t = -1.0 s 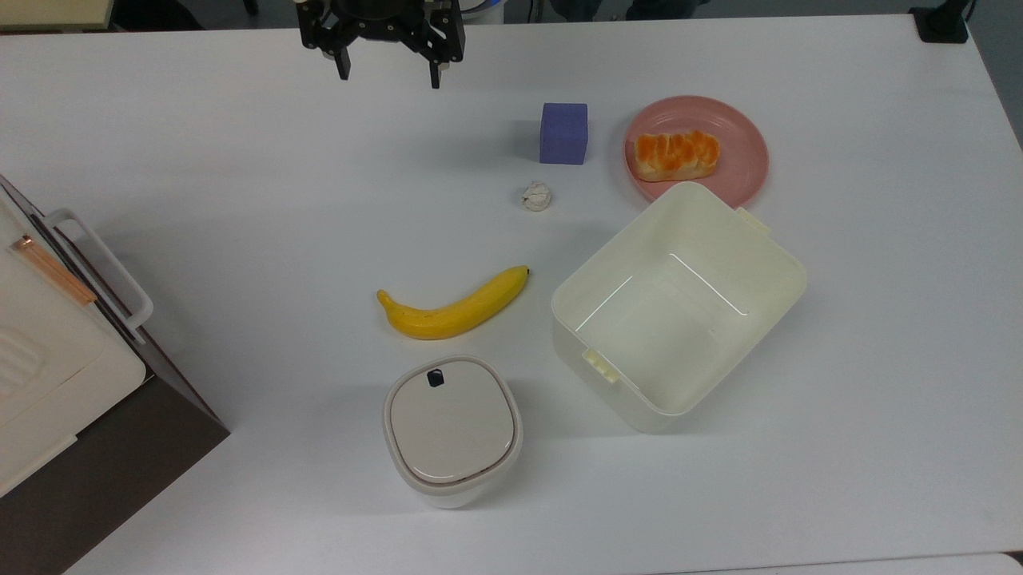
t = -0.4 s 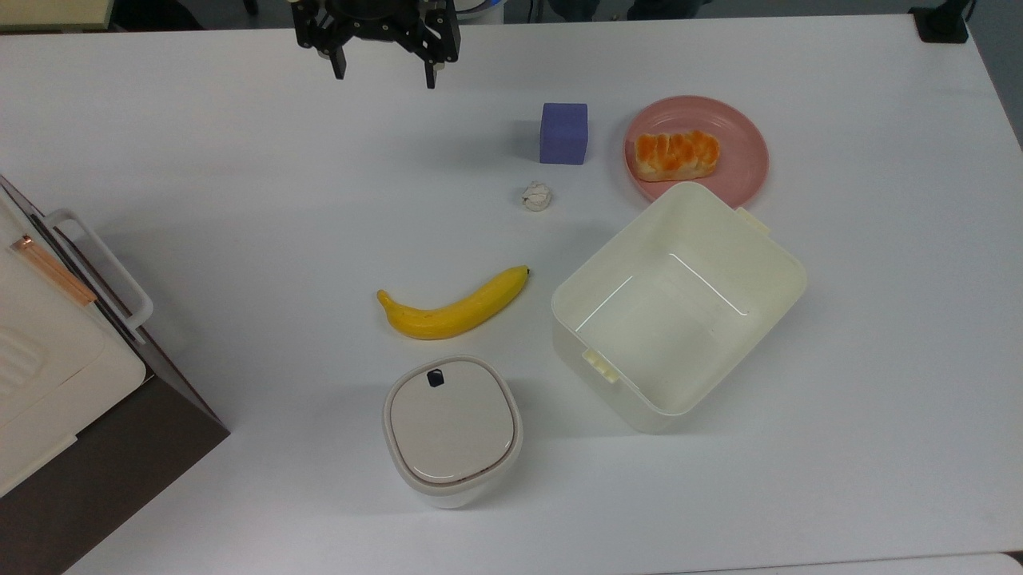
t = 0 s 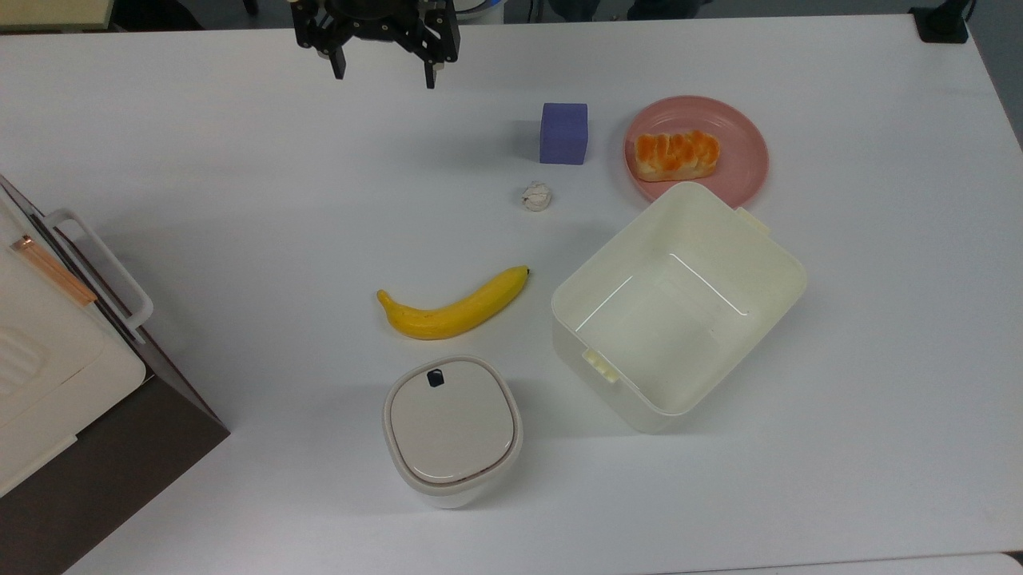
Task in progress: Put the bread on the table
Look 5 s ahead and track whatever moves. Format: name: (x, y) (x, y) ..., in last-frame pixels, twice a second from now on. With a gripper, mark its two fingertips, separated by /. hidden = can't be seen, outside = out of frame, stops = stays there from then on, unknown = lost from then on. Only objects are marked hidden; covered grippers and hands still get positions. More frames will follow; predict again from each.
gripper: (344, 73)/(426, 82) (344, 73)/(427, 82) (352, 75)/(434, 83) (352, 76)/(434, 84) (370, 83)/(451, 88) (515, 97)/(589, 86) (616, 110)/(677, 89) (664, 150)/(714, 125) (665, 173)/(713, 148) (675, 173)/(696, 162) (680, 176)/(698, 168)

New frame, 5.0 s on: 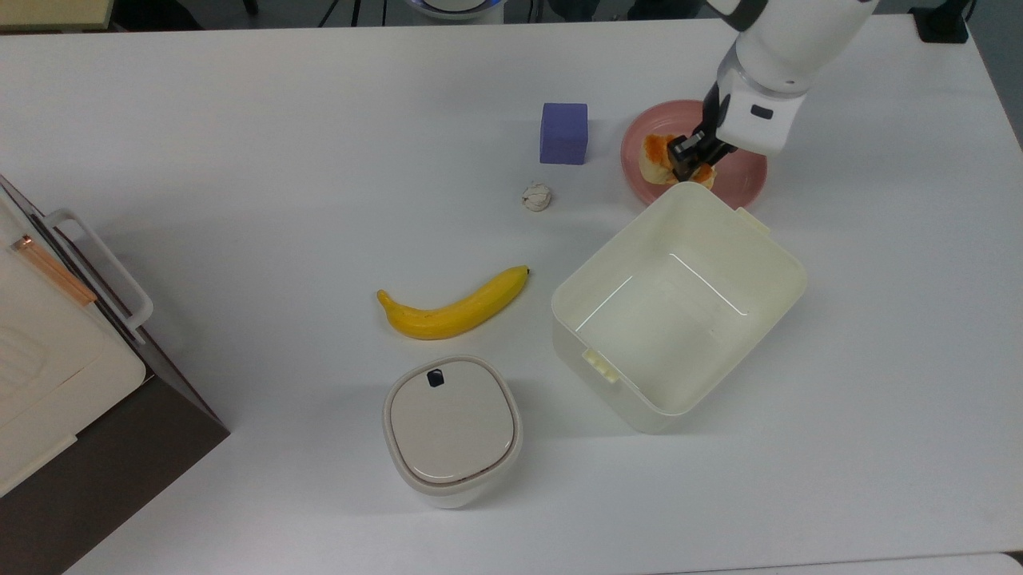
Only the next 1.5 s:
golden bread roll: (678, 161) (570, 190) (534, 256) (526, 272)
cream plastic bin: (678, 305) (652, 330) stops
yellow banana: (456, 311) (456, 311) (402, 323) (393, 328)
gripper: (681, 176)/(699, 168) (580, 196)/(604, 187) (454, 207)/(512, 183) (404, 164)/(481, 147)

